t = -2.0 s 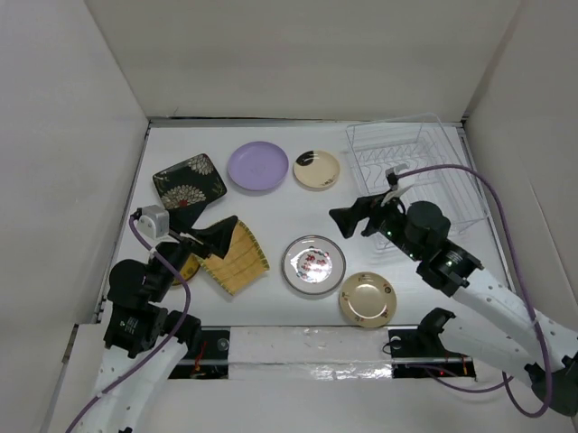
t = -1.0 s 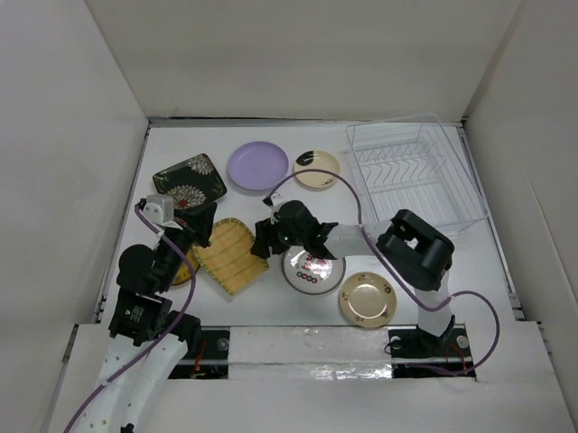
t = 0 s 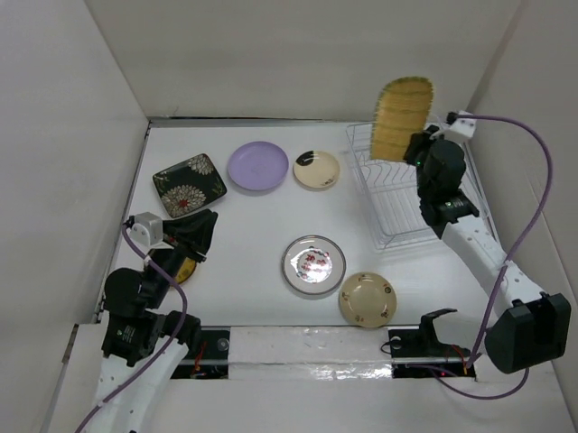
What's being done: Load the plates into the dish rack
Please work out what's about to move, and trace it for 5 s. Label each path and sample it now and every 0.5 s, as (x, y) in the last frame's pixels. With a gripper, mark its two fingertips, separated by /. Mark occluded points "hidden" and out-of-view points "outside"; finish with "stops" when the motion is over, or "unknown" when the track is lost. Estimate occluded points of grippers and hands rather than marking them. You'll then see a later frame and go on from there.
yellow woven bamboo plate: (401, 119) (449, 115) hidden hidden hidden hidden hidden (436, 151) stops
robot's left gripper: (210, 209)/(215, 211) (206, 219)/(212, 223) (206, 220)/(212, 223) (206, 220)/(212, 223) (207, 219)/(213, 222) (207, 219)/(213, 222) (207, 219)/(213, 222) (210, 218)/(214, 221) (215, 214)/(217, 215) stops
robot's right gripper: (411, 134)/(412, 134) (470, 117)/(470, 117) (466, 129)/(466, 129) (459, 131)/(459, 131) (461, 130)/(461, 130) (459, 134)/(460, 134) (450, 145)/(451, 144) (427, 119)/(448, 119) (289, 137)/(303, 134) (277, 153)/(292, 152) (279, 162)/(282, 162)

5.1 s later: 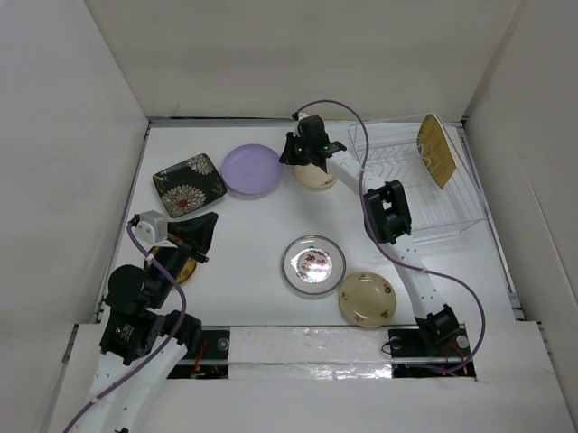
purple round plate: (251, 169) (263, 156) (390, 96) (436, 120) (433, 133) (433, 129) (423, 144) (421, 149) stops
robot's left gripper: (214, 212)/(216, 213) (212, 213)/(214, 214) (208, 219)/(210, 220) (207, 221)/(209, 222) (208, 222)/(210, 224) (208, 222)/(210, 224) (206, 224)/(209, 225) (206, 223)/(209, 224) (205, 217)/(207, 218) (192, 211)/(194, 212) (196, 209)/(198, 210)
robot's right gripper: (279, 163)/(279, 163) (286, 142)/(286, 142) (429, 97)/(429, 97) (452, 109)/(452, 109) (450, 122)/(450, 122) (447, 108)/(447, 108) (432, 125)/(432, 125) (419, 132)/(436, 125) (334, 105)/(334, 105) (212, 240)/(228, 236) (183, 261)/(192, 259)

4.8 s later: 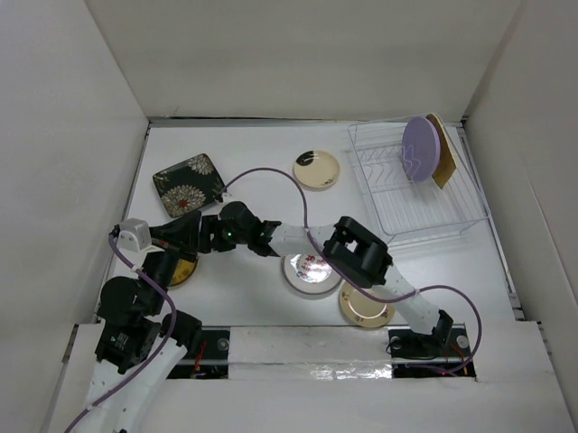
small dark-rimmed yellow plate: (173, 264) (172, 278) (271, 159) hidden hidden hidden hidden (409, 157) stops
white plate with red pattern: (313, 264) (313, 264) (313, 264) (313, 264) (313, 264) (313, 264) (313, 264) (313, 264) (313, 264) (291, 267) (303, 222)
robot's left gripper: (197, 209)/(199, 210) (195, 210)/(197, 210) (198, 213)/(204, 215) (220, 218)/(229, 223) (221, 219)/(229, 224) (221, 219)/(229, 224) (226, 219)/(227, 220) stops
robot's right gripper: (192, 250)/(208, 248) (193, 269)/(193, 269) (296, 167)/(296, 167) (427, 142)/(427, 142) (431, 147)/(431, 147) (413, 157)/(428, 159) (363, 145)/(363, 145) (302, 216)/(325, 209) (319, 245)/(337, 239) (302, 254)/(302, 254) (297, 217)/(297, 217)

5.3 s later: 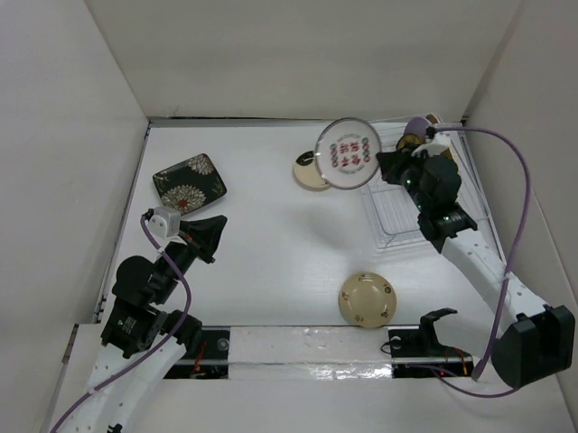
white plate with red pattern: (348, 153) (417, 128) (416, 136) (405, 153) (405, 153) (405, 153) (405, 153) (405, 153) (405, 153) (405, 153) hidden
beige plate with small motifs: (368, 300) (368, 300) (368, 300) (368, 300) (368, 300) (368, 300) (336, 300) (279, 290) (273, 283) (326, 166) hidden
robot's right gripper: (376, 153)/(376, 153) (439, 130)/(439, 130) (436, 133)/(436, 133) (419, 130)/(439, 133) (393, 225)/(400, 228) (350, 286)/(363, 290) (301, 295)/(315, 295) (283, 257)/(284, 257) (291, 280)/(291, 280) (366, 155)/(366, 155) (428, 131)/(428, 131)

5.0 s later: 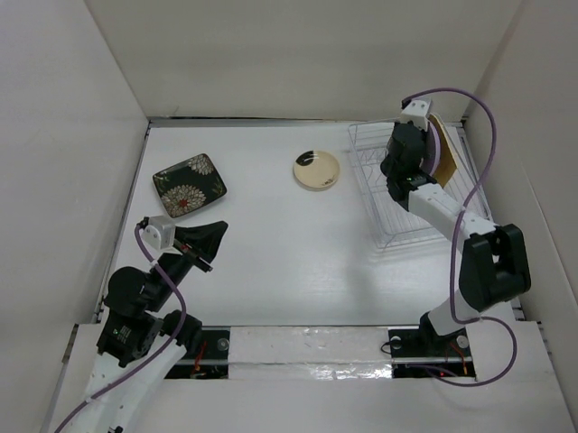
cream plate with black patch: (316, 169) (316, 169) (316, 169) (316, 169) (316, 169) (307, 179) (286, 201) (276, 208) (312, 183) (389, 131) hidden
robot's right gripper: (428, 131)/(428, 131) (416, 140)/(416, 140) (393, 138)/(412, 140) (294, 165)/(307, 159) (306, 178)/(319, 170) (302, 177)/(317, 172) (279, 204)/(294, 197) (295, 205)/(308, 205) (312, 182)/(312, 182) (421, 124)/(421, 124) (417, 132)/(417, 132)

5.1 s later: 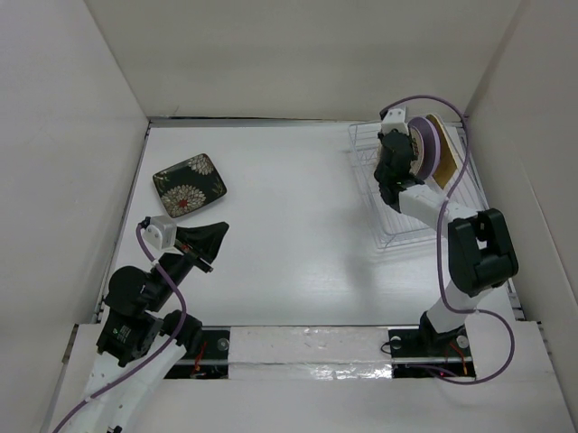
black square floral plate: (190, 185) (190, 185) (190, 185) (190, 185) (197, 192) (211, 206) (249, 186) (359, 122) (393, 118) (385, 135) (385, 138)
robot's left gripper: (226, 222)/(227, 223) (225, 222)/(227, 223) (218, 212)/(220, 213) (220, 210)/(222, 210) (215, 209)/(217, 210) (216, 208)/(218, 209) (221, 208)/(223, 209) (227, 209)/(229, 210) stops
robot's right gripper: (409, 136)/(409, 136) (385, 144)/(404, 142) (271, 143)/(276, 142) (224, 183)/(240, 185) (214, 195)/(215, 195) (236, 214)/(238, 215) (277, 195)/(279, 196) (410, 121)/(412, 121) (422, 115)/(424, 115) (418, 119)/(421, 119) (397, 141)/(400, 140)

